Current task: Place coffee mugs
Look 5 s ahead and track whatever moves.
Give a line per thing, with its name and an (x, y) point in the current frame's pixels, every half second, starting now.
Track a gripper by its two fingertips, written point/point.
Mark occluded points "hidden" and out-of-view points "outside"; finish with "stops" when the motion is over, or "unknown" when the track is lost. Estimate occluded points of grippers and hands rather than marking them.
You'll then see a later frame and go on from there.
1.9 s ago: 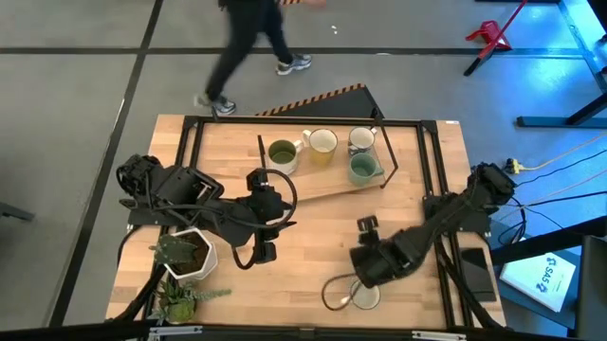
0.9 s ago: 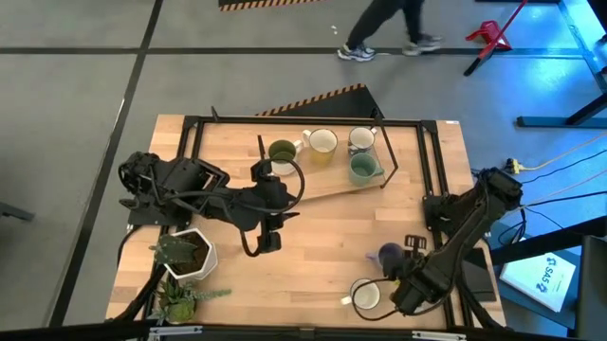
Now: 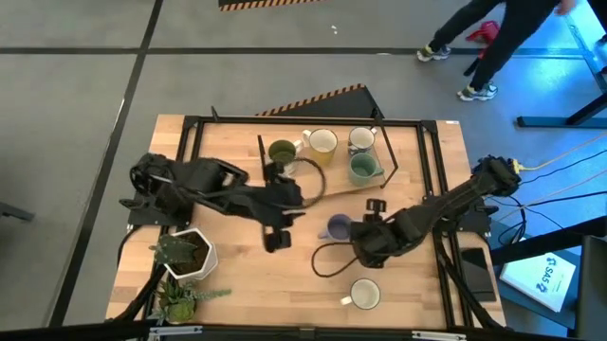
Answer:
robot's left gripper: (303, 200)/(304, 212) (333, 238)/(332, 248) (344, 234)/(343, 242) (336, 238)/(335, 246) (332, 240)/(332, 240) (331, 208)/(331, 209) (331, 181)/(331, 181) (329, 184)/(328, 184) (332, 181)/(332, 182) stops
robot's right gripper: (360, 237)/(361, 227) (393, 246)/(394, 236) (401, 254)/(403, 244) (405, 257)/(407, 247) stops

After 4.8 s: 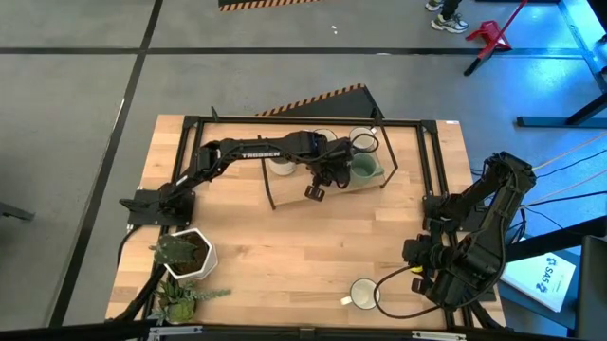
white mug with dark rim: (363, 294) (363, 294) (363, 294) (363, 294) (363, 294) (363, 294) (363, 294) (352, 290) (334, 281) stops
robot's left gripper: (331, 180)/(331, 181) (333, 176)/(331, 179) (333, 172)/(331, 178) (332, 172)/(329, 179) (339, 170)/(337, 177) (324, 207)/(321, 215) (306, 240)/(304, 248) (294, 251)/(291, 260) (296, 247)/(294, 255) (315, 268)/(313, 277) (326, 284)/(324, 292)
robot's right gripper: (406, 257)/(408, 247) (405, 260)/(407, 249) (405, 260)/(407, 249) (405, 260)/(407, 249) (402, 265)/(404, 254) (387, 301)/(382, 290) (385, 305)/(381, 295) (373, 300)/(369, 290) (351, 278)/(348, 268) (363, 270)/(359, 261) (381, 279)/(377, 269)

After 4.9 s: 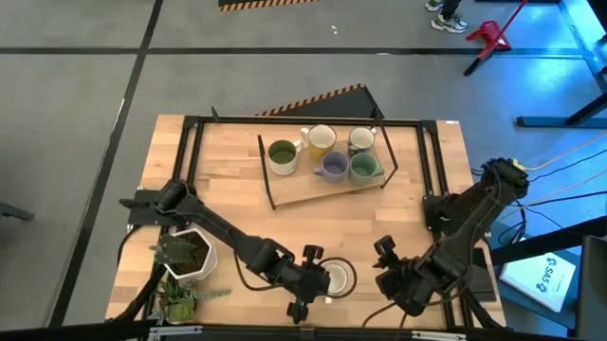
white mug with dark rim: (333, 279) (333, 278) (328, 267) (323, 248) (307, 202) (296, 183) hidden hidden (291, 182) stops
robot's left gripper: (324, 285)/(322, 293) (324, 280)/(321, 288) (324, 278)/(322, 281) (326, 263)/(326, 263) (308, 212)/(309, 212) (300, 189)/(300, 189) (294, 186)/(294, 186) (295, 186)/(297, 188) (296, 185)/(301, 192) (311, 181)/(314, 190) (268, 171)/(266, 184)
robot's right gripper: (379, 276)/(374, 267) (386, 280)/(381, 271) (387, 277)/(383, 268) (387, 277)/(383, 267) (385, 273)/(381, 263) (385, 273)/(382, 263) (384, 272)/(381, 262) (384, 272)/(381, 262) (384, 272)/(381, 262) (379, 267)/(376, 257) (396, 223)/(393, 212)

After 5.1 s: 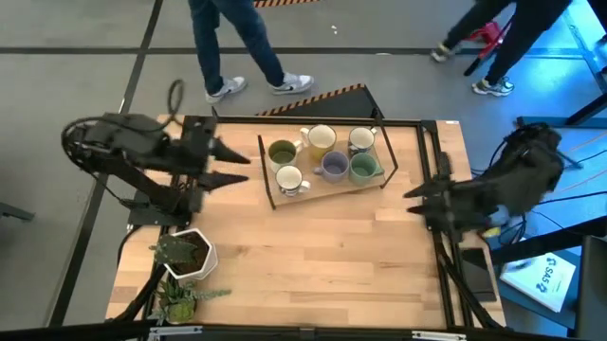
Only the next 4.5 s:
robot's left gripper: (255, 166)/(253, 180) (247, 207)/(243, 218) (245, 215)/(241, 223) (237, 213)/(232, 220) (237, 201)/(234, 208) (241, 206)/(238, 214) (241, 202)/(239, 209) stops
robot's right gripper: (405, 213)/(402, 200) (418, 215)/(416, 203) (403, 213)/(402, 202) (405, 207)/(404, 196) (396, 225)/(394, 214) (393, 239)/(389, 230) (402, 253)/(396, 244) stops

